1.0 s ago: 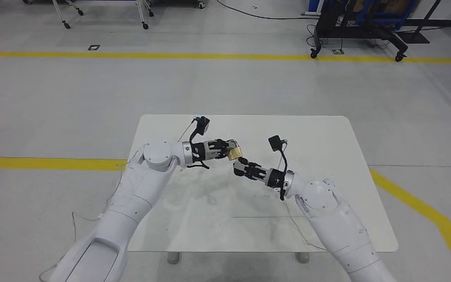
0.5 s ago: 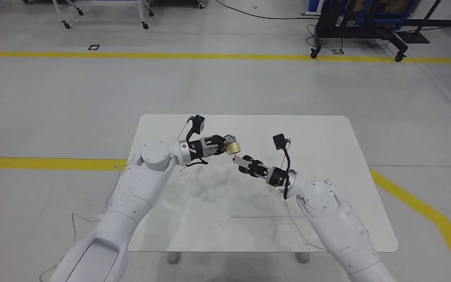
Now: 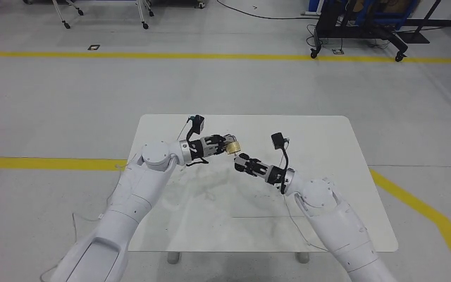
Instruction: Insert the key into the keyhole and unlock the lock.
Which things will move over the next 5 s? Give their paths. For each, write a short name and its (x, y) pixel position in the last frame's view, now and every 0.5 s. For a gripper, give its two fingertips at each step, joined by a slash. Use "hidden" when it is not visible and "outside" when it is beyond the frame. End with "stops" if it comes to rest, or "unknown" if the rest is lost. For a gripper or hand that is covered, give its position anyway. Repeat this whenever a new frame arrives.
brass padlock: (232, 145) (232, 145) (229, 140) (226, 134) (225, 130) (227, 132) (229, 134) stops
small silver key: (236, 157) (237, 154) (235, 150) (232, 145) (231, 141) (233, 143) (235, 144) (240, 144) (244, 144) (246, 143) (238, 145)
robot's left gripper: (237, 138)/(237, 138) (238, 139)/(238, 139) (228, 124)/(228, 124) (225, 119)/(225, 119) (227, 121)/(227, 121) (231, 124)/(231, 124) (232, 125)/(232, 124) (237, 129)/(237, 129) (237, 129)/(237, 129) (234, 126)/(234, 126) (229, 123)/(229, 123)
robot's right gripper: (234, 158)/(235, 159) (235, 155)/(235, 155) (239, 148)/(244, 156) (246, 142)/(236, 163) (237, 142)/(233, 151) (237, 140)/(233, 148) (238, 142)/(238, 142) (241, 141)/(241, 141) stops

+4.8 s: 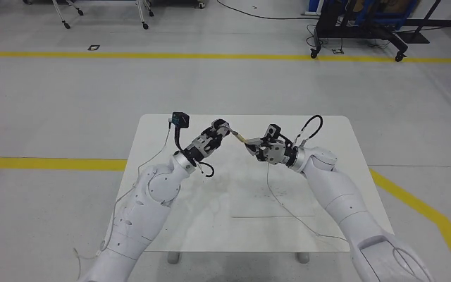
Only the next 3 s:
brass padlock: (235, 133) (227, 139) (235, 159) (248, 183) (251, 180) (248, 178) (247, 178)
small silver key: (247, 142) (225, 149) (227, 166) (243, 191) (249, 188) (245, 186) (245, 185)
robot's left gripper: (229, 122)/(229, 122) (227, 122)/(228, 122) (245, 144)/(245, 144) (254, 172)/(254, 172) (246, 168)/(263, 180) (232, 147)/(258, 159) (218, 140)/(246, 151)
robot's right gripper: (244, 141)/(244, 141) (260, 126)/(248, 148) (312, 128)/(281, 145) (325, 131)/(292, 144) stops

